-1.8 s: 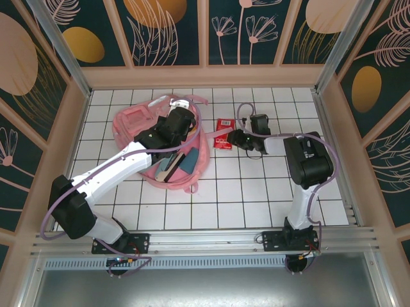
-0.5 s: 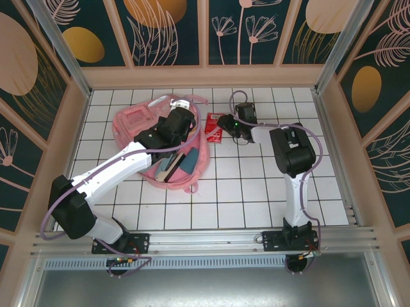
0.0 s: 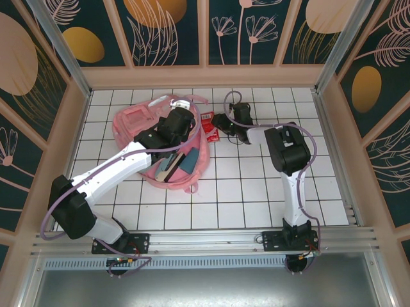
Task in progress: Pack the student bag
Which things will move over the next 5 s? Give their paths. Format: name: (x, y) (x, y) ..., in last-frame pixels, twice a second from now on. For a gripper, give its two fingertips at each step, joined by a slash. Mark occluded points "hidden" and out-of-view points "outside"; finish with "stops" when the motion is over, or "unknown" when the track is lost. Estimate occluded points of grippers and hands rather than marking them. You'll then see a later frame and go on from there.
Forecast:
pink backpack: (163, 140) (163, 140) (163, 140) (163, 140) (163, 140) (163, 140) (178, 138) (176, 140) (172, 141) stops
flat red box: (209, 127) (207, 128) (206, 128) (205, 129) (205, 130) (206, 132) (222, 131) (226, 135) (226, 136) (233, 130) (242, 122)
blue wallet: (189, 161) (189, 161) (189, 161) (189, 161) (189, 161) (189, 161) (202, 160) (198, 163) (192, 164) stops
black and cream stapler: (172, 168) (172, 168) (172, 168) (172, 168) (172, 168) (172, 168) (184, 167) (178, 168) (172, 168) stops
robot's right gripper: (212, 121)/(217, 124) (210, 124)/(216, 128) (221, 123)/(229, 127) (213, 120)/(219, 123) (204, 124)/(207, 125) (213, 127)/(214, 127) (233, 124)/(233, 124) (234, 125)/(238, 128) (233, 123)/(238, 127) (231, 129)/(233, 130) (238, 125)/(239, 125)

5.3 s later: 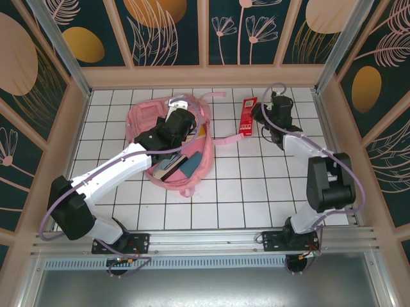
flat red box: (247, 117) (238, 120) (223, 132) (210, 146) (217, 148) (223, 150) (228, 152) (223, 154) (203, 150) (198, 139) (198, 139)
robot's left gripper: (171, 118)/(171, 118) (175, 112)/(175, 112) (175, 108)/(175, 108) (177, 107)/(177, 107) (173, 122)/(174, 123) (178, 133)/(184, 135) (189, 147)/(198, 153) (190, 143)/(191, 143) (189, 127)/(190, 127) (190, 128)/(191, 128) (191, 131)/(191, 131)
robot's right gripper: (255, 107)/(255, 107) (252, 104)/(252, 104) (214, 126)/(214, 126) (211, 133)/(211, 133) (214, 142)/(216, 144) (222, 142)/(223, 142) (231, 145)/(231, 145) (227, 144)/(227, 144) (200, 138)/(200, 138) (191, 124)/(194, 127) (201, 131)/(208, 135)

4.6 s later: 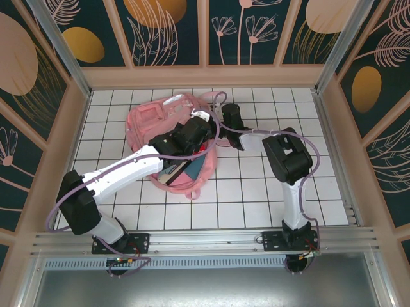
pink backpack: (172, 141) (173, 142) (173, 142) (193, 140) (214, 138) (223, 138) (229, 138) (230, 137) (230, 137) (230, 135) (231, 132)
flat red box: (197, 137) (199, 139) (200, 142) (218, 142) (236, 141) hidden hidden hidden hidden hidden hidden
blue wallet: (195, 167) (195, 167) (195, 167) (213, 163) (230, 160) (236, 161) (240, 164) (240, 164) (239, 164) hidden hidden
black and cream stapler: (175, 171) (175, 171) (175, 171) (192, 169) (209, 167) (213, 165) (214, 164) hidden hidden hidden hidden
robot's left gripper: (190, 128)/(191, 128) (191, 131)/(191, 131) (191, 131)/(191, 131) (191, 132)/(192, 132) (225, 123)/(225, 124) (243, 124)/(251, 129) (197, 116)/(209, 119) (166, 138)/(175, 137) (165, 139)/(174, 137) (169, 144)/(179, 143) (179, 147)/(187, 147)
robot's right gripper: (191, 124)/(195, 128) (204, 131)/(211, 135) (210, 144)/(217, 147) (216, 151)/(216, 151) (252, 141)/(252, 141) (265, 149)/(266, 150) (267, 142)/(275, 148) (262, 140)/(273, 145) (250, 143)/(261, 149) (254, 150)/(262, 155) (269, 137)/(278, 143)

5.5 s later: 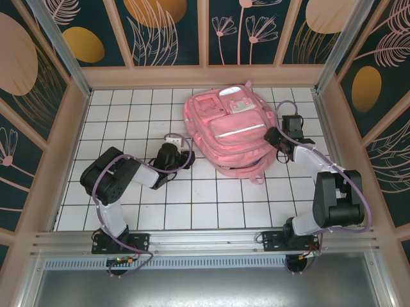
robot's left gripper: (186, 153)/(193, 153) (192, 146)/(197, 146) (193, 146)/(193, 146) (195, 152)/(195, 152) (203, 162)/(203, 163) (215, 175)/(215, 176) (227, 180)/(228, 180) (247, 180)/(247, 180) (238, 174)/(248, 182) (212, 154)/(224, 158) (208, 153)/(220, 155)
robot's right gripper: (270, 135)/(278, 141) (269, 135)/(278, 141) (269, 134)/(278, 140) (256, 121)/(267, 126) (252, 126)/(263, 131) (251, 128)/(262, 132) (251, 127)/(262, 132) (251, 126)/(262, 131) (257, 134)/(268, 139) (250, 160)/(260, 163) (249, 180)/(256, 181)

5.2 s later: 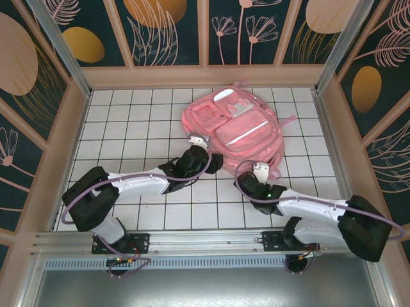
robot's left gripper: (208, 154)/(220, 155) (213, 162)/(225, 163) (222, 170)/(233, 168) (215, 161)/(215, 160) (208, 157)/(215, 156) (228, 159)/(239, 157) (221, 157)/(222, 157) (198, 154)/(199, 154) (209, 154)/(209, 154) stops
robot's right gripper: (249, 180)/(256, 181) (252, 174)/(252, 174) (251, 173)/(251, 173) (250, 173)/(250, 173) (251, 173)/(251, 173) (251, 173)/(251, 173) (252, 172)/(252, 172) (245, 169)/(246, 170) (229, 175)/(233, 175) (220, 171)/(226, 171) (228, 171)/(228, 171)

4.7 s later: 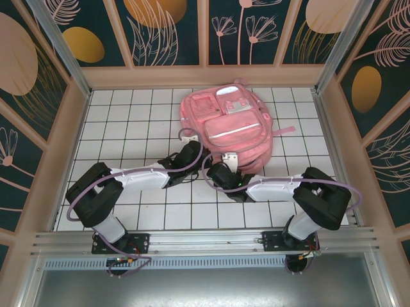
pink backpack: (227, 130) (231, 129) (233, 130) (233, 130) (233, 130) (233, 130) (233, 130) (233, 130) (230, 129) (221, 130) (212, 130)
robot's left gripper: (210, 155)/(210, 155) (200, 151)/(200, 151) (203, 156)/(208, 155) (209, 159)/(215, 157) (208, 157)/(214, 155) (208, 157)/(214, 155) (208, 157)/(214, 155) (212, 160)/(222, 158) (226, 163)/(236, 160) (223, 159)/(223, 159) (195, 156)/(196, 156)
robot's right gripper: (224, 171)/(224, 171) (237, 171)/(237, 171) (241, 171)/(249, 172) (245, 172)/(250, 173) (241, 173)/(244, 174) (241, 169)/(245, 170) (244, 167)/(245, 168) (247, 168)/(247, 168) (247, 169)/(247, 169) (247, 169)/(248, 169) (240, 167)/(240, 167)

